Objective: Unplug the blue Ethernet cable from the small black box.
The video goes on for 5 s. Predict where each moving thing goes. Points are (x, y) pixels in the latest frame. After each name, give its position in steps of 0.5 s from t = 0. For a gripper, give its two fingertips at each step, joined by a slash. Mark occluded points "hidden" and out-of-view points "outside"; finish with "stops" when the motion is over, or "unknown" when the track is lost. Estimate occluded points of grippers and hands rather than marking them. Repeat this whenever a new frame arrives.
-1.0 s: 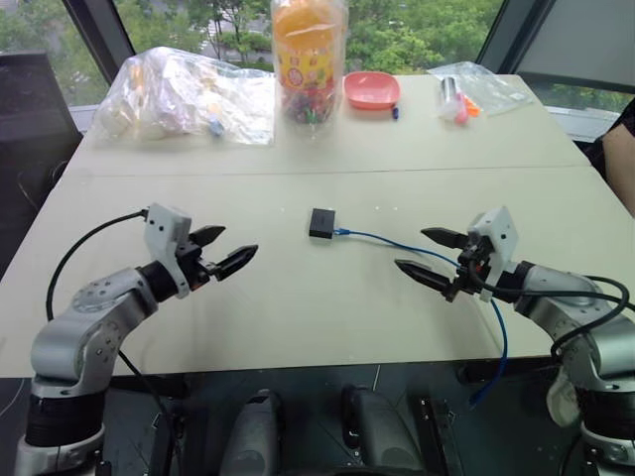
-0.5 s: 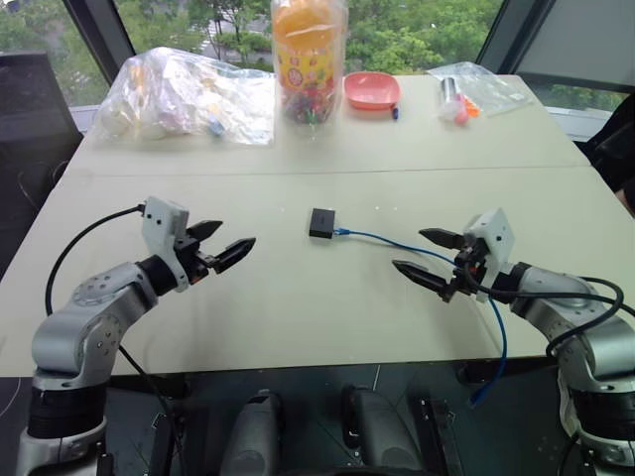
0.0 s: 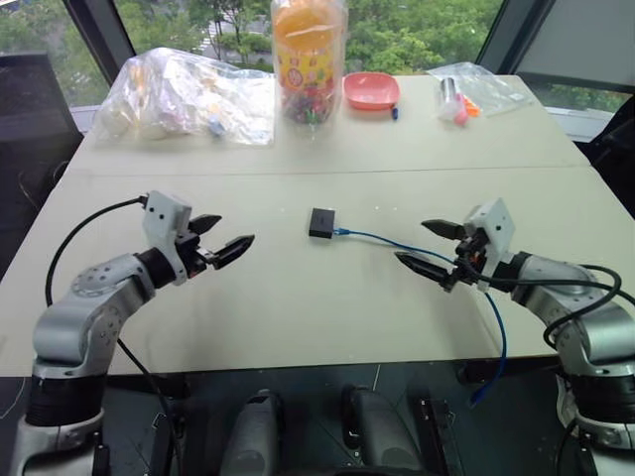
small black box: (321, 223) (321, 223) (320, 203) (317, 178) (322, 176) (324, 175) (322, 171) stops
blue Ethernet cable: (457, 285) (457, 285) (449, 280) (439, 275) (441, 275) (442, 273) (437, 267) (432, 261) stops
left gripper: (222, 216)/(255, 235) (250, 229)/(262, 264) (250, 204)/(263, 228) (254, 173)/(268, 183) (295, 164)/(304, 174) (318, 158)/(325, 167) (316, 157)/(323, 159) (314, 155)/(320, 152) stops
right gripper: (421, 223)/(394, 254) (367, 215)/(351, 247) (349, 204)/(340, 222) (337, 190)/(334, 194) (343, 188)/(340, 193) (345, 186)/(342, 191) (342, 183)/(340, 189) (339, 180)/(339, 187) (337, 176)/(338, 184) stops

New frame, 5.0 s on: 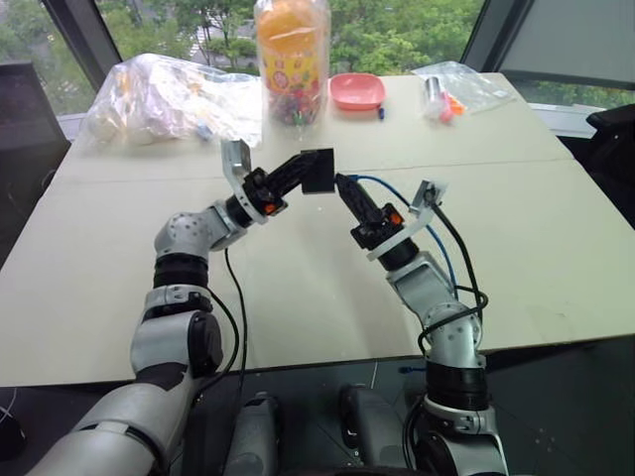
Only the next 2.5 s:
small black box: (317, 171) (307, 172) (291, 172) (303, 168) (307, 180) (312, 185)
blue Ethernet cable: (429, 262) (442, 260) (484, 238) (520, 168) (506, 231) (489, 238)
left gripper: (314, 159)/(319, 153) (304, 160)/(310, 154) (289, 161)/(295, 157) (302, 158)/(310, 156) (305, 168)/(315, 173) (310, 173)/(319, 179)
right gripper: (337, 174)/(338, 181) (360, 169)/(360, 177) (410, 137)/(408, 144) (412, 74)/(409, 80) (396, 191)/(386, 196) (406, 200)/(375, 206)

